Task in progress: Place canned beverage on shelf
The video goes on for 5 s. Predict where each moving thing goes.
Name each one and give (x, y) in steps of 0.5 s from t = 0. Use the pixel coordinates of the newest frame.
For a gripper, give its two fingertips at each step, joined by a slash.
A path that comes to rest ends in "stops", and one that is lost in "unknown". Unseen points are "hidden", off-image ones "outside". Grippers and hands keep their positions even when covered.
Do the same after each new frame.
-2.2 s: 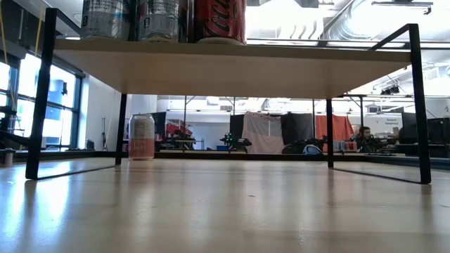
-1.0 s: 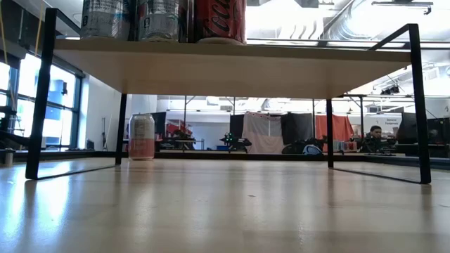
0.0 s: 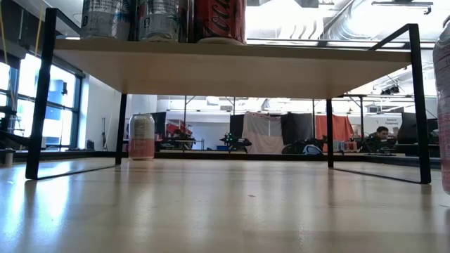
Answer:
pink and white can: (446, 108) (446, 108) (446, 108) (446, 108) (446, 108) (421, 90) (356, 45) (303, 12) (297, 18) (290, 20) (276, 29)
black gripper: outside outside outside (434, 44)/(449, 33) (430, 74)/(449, 62) (430, 82)/(449, 72) outside outside outside (287, 8)/(309, 4) (275, 22)/(293, 17)

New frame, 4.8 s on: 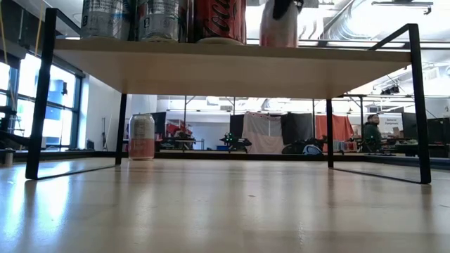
pink and white can: (279, 27) (271, 32) (269, 36) stops
black gripper: (276, 20)/(299, 13) (272, 25)/(285, 22) (270, 32)/(281, 29) (270, 29)/(284, 28) (272, 20)/(288, 22) outside outside (252, 10)/(243, 9) (252, 14)/(243, 12) (256, 14)/(246, 13) outside

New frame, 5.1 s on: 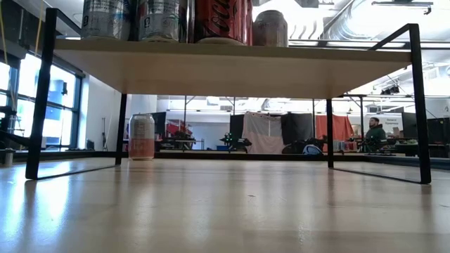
red Coca-Cola can: (220, 15) (220, 15) (220, 15) (220, 15) (220, 15) (220, 15) (222, 15) (230, 15) (234, 15) stops

